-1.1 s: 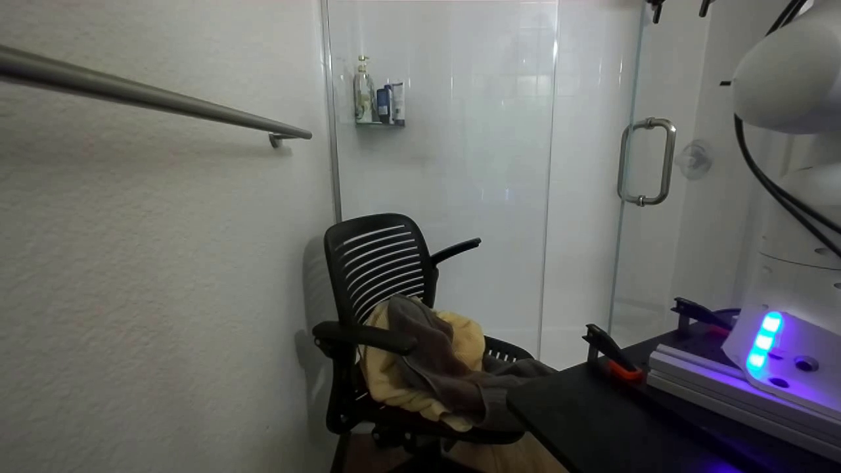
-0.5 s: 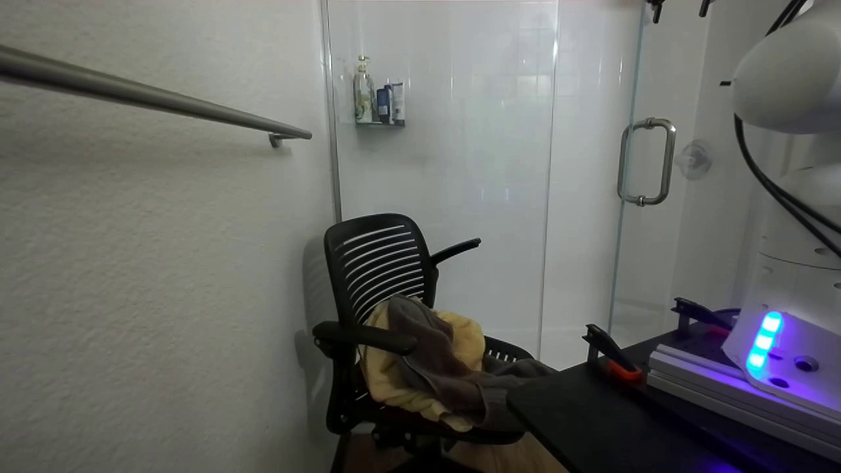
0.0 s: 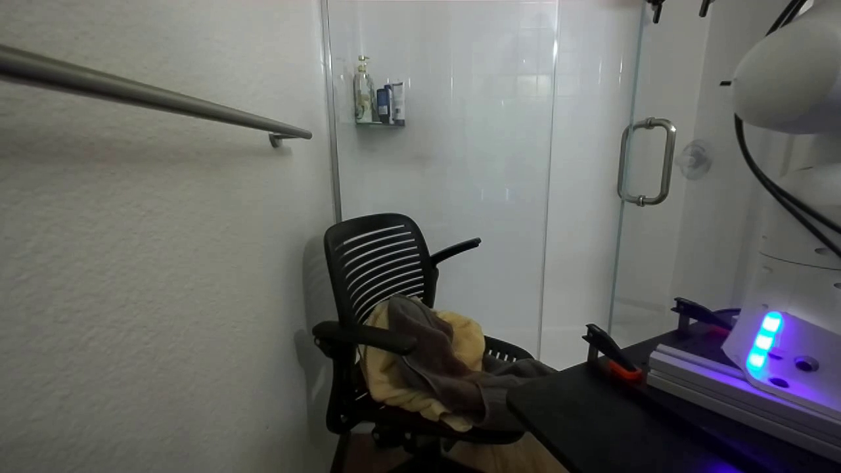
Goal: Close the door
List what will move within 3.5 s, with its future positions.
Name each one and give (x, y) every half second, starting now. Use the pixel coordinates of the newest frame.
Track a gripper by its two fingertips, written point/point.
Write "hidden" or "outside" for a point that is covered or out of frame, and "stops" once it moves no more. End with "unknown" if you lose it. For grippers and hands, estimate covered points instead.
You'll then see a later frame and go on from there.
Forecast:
glass shower door with metal handle: (702, 179) (700, 179) (699, 179) (697, 179) (696, 179) (695, 179) (685, 180) (669, 181)
black robot gripper: (656, 22)/(702, 16) (652, 24)/(697, 18) (648, 26)/(692, 21) (645, 28)/(689, 22) outside outside outside (580, 29)/(610, 32)

